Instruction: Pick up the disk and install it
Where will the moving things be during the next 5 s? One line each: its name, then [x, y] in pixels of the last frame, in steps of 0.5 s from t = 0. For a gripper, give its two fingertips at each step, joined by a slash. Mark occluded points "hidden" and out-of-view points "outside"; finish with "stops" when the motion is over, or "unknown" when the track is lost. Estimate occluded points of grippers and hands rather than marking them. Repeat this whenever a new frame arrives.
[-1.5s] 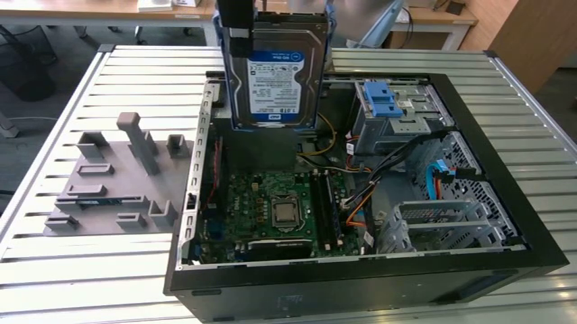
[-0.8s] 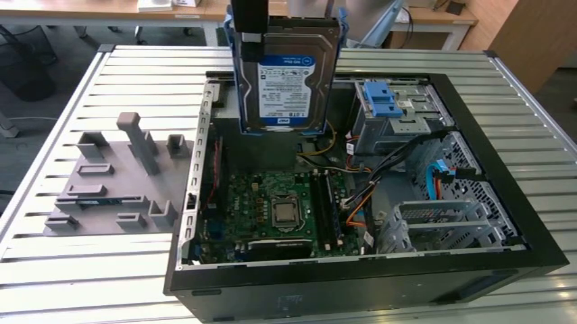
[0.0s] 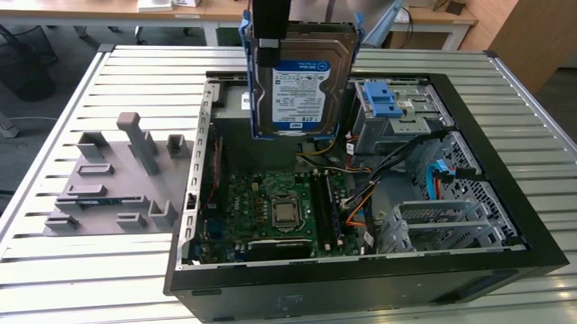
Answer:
hard disk in blue caddy: [298, 82] [306, 83] [313, 83] [321, 84] [328, 85] [329, 87] [330, 90] [330, 93] [331, 97] [332, 100] [337, 102]
black robot gripper: [268, 67]/[269, 54] [276, 67]/[277, 55] [284, 68]/[284, 55] [293, 69]/[292, 56] [301, 69]/[300, 57] [302, 73]/[301, 60] [303, 76]/[302, 63] [303, 79]/[302, 66] [304, 83]/[303, 70] [305, 87]/[304, 73] [310, 88]/[309, 74]

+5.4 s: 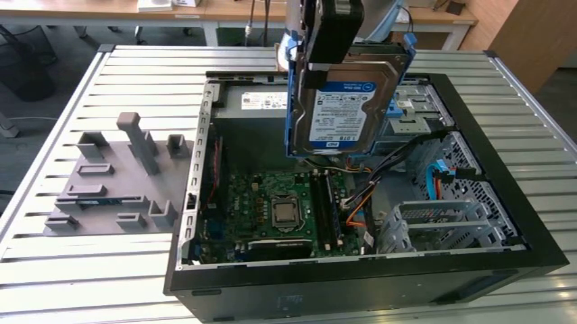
hard disk in blue caddy: [342, 103] [343, 104] [345, 110] [348, 115] [352, 119] [359, 120] [364, 125] [367, 132] [371, 139] [376, 146] [386, 150]
black robot gripper: [315, 88]/[313, 75] [316, 90]/[314, 76] [317, 96]/[315, 82] [320, 102]/[318, 87] [325, 106]/[323, 92] [332, 108]/[330, 94] [337, 114]/[334, 99] [340, 122]/[337, 107] [345, 130]/[342, 114] [350, 137]/[346, 121] [361, 142]/[357, 126]

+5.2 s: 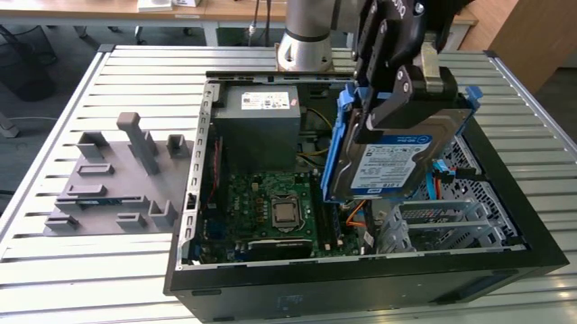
hard disk in blue caddy: [391, 150] [401, 153] [409, 156] [415, 160] [423, 163] [430, 167] [442, 169] [450, 169] [455, 170] [460, 170] [466, 170]
black robot gripper: [367, 143]/[362, 127] [379, 146]/[373, 129] [387, 149]/[382, 133] [394, 153]/[389, 137] [403, 157]/[398, 140] [413, 161]/[407, 144] [425, 164]/[417, 147] [435, 164]/[427, 147] [441, 165]/[433, 148] [447, 165]/[439, 148] [453, 166]/[445, 149]

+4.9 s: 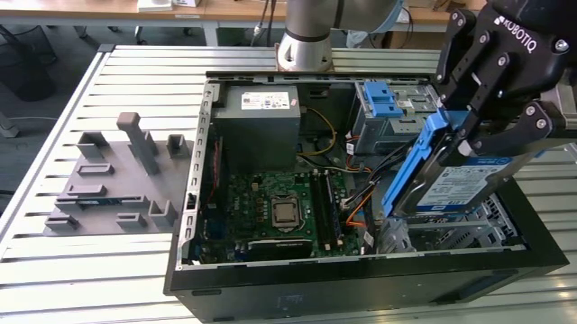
hard disk in blue caddy: [464, 170] [470, 171] [477, 172] [478, 173] [477, 174] [477, 176] [477, 177] stops
black robot gripper: [452, 166]/[444, 148] [460, 166]/[451, 149] [468, 167]/[459, 150] [470, 168]/[461, 152] [470, 170]/[461, 153] [470, 171]/[461, 155] [471, 173]/[462, 156] stops

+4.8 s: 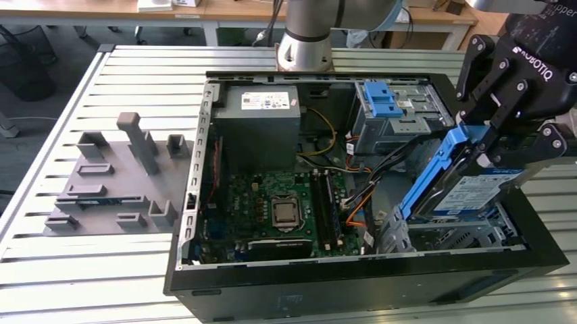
hard disk in blue caddy: [474, 180] [474, 181] [474, 182] [472, 183] [470, 185] [468, 186] [466, 188] [464, 189] [462, 190] stops
black robot gripper: [469, 176]/[460, 159] [468, 176]/[459, 160] [467, 177]/[458, 161] [466, 179]/[457, 163] [464, 181]/[456, 165] [463, 183]/[454, 166] [461, 184]/[453, 168] [459, 185]/[451, 169] [457, 187]/[449, 171] stops

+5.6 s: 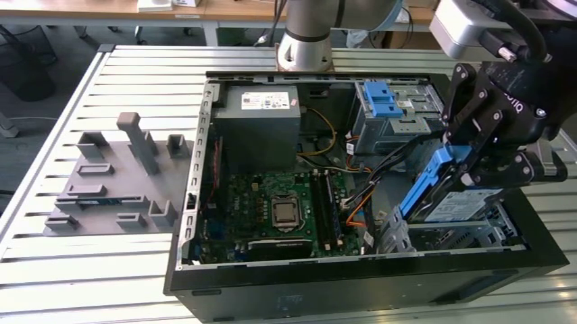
hard disk in blue caddy: [457, 194] [456, 196] [454, 197] [453, 198] [451, 200] [450, 201] [449, 202] [447, 203] [446, 205] stops
black robot gripper: [453, 192]/[445, 176] [452, 193]/[444, 177] [451, 194]/[443, 178] [449, 195]/[441, 180] [448, 196]/[440, 181] [447, 198]/[439, 183] [446, 199]/[438, 184] [445, 201]/[437, 185] [443, 202]/[436, 187] stops

